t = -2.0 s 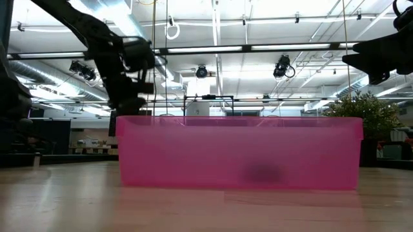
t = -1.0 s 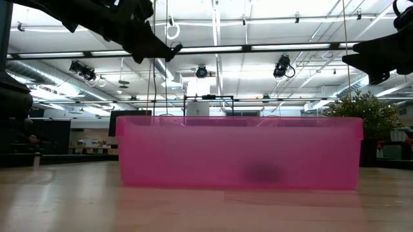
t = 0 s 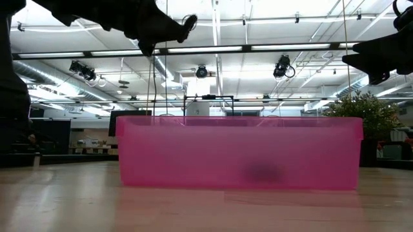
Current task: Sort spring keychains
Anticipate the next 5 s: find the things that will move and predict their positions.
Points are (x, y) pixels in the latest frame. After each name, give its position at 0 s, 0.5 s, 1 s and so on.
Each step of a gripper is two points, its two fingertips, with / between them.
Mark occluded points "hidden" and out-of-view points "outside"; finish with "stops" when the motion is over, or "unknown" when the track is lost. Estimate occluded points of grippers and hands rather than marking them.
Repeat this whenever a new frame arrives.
black spring keychain: (188, 28) (194, 45) (200, 63) (203, 174) stops
black spring keychain: hidden hidden hidden hidden hidden hidden hidden hidden hidden (176, 26) (221, 15)
left gripper: (189, 28)/(186, 32) (195, 21)/(194, 35) (201, 14)/(202, 37) (174, 0)/(188, 24) outside outside outside (0, 139)/(0, 139) (81, 88)/(78, 90) (162, 38)/(155, 42) (225, 13)/(219, 18)

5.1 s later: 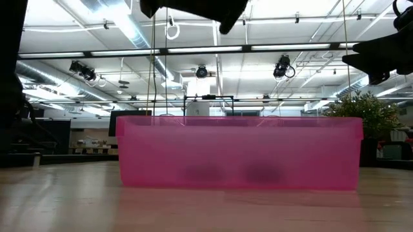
black spring keychain: (233, 13) (223, 64) (218, 55) (214, 59) (210, 72) (210, 93) (213, 126) (216, 158) (218, 178) stops
left gripper: (236, 10)/(231, 15) (223, 66)/(219, 68) (222, 58)/(218, 61) (220, 61)/(216, 63) (217, 69)/(214, 73) (207, 73)/(205, 76) (187, 70)/(187, 71) (167, 67)/(168, 66) (126, 61)/(129, 58) (72, 73)/(77, 70) (32, 101)/(35, 97)

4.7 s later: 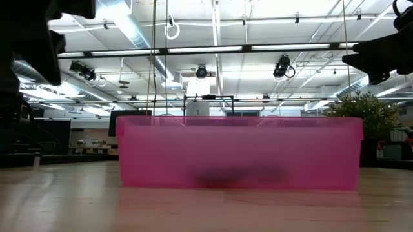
orange spring keychain: hidden hidden hidden hidden hidden (42, 141) (104, 114) (164, 89) (206, 80) (209, 96) (209, 101)
left gripper: (56, 85)/(61, 81) (16, 112)/(17, 108) (0, 145)/(0, 140) (0, 164)/(0, 160) (13, 157)/(15, 154) (44, 140)/(49, 135) (110, 110)/(113, 107) (172, 84)/(174, 82) (213, 76)/(214, 74) (216, 91)/(217, 89) (214, 96)/(215, 94)

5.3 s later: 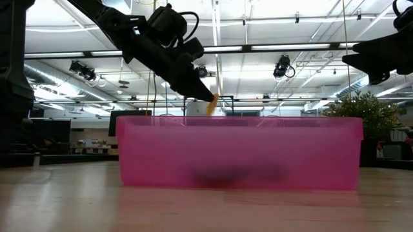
left gripper: (213, 101)/(214, 98) (214, 102)/(216, 98) (214, 102)/(216, 98) (212, 104)/(216, 98) (213, 101)/(219, 93) (212, 81)/(215, 71) (200, 49)/(200, 39) (165, 0)/(160, 0) (149, 4)/(144, 1) (141, 10)/(135, 2) (129, 2)/(121, 0)

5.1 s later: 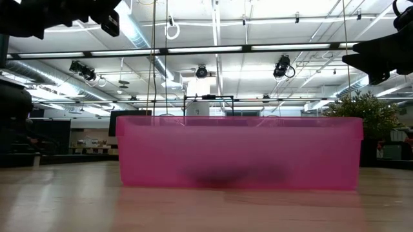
left gripper: (127, 0)/(119, 0) (116, 0)/(107, 0) (111, 7)/(102, 4) (117, 30)/(109, 23) (124, 60)/(118, 56) (123, 66)/(117, 62) (120, 67)/(113, 62) (119, 65)/(113, 61) (119, 62)/(113, 59) stops

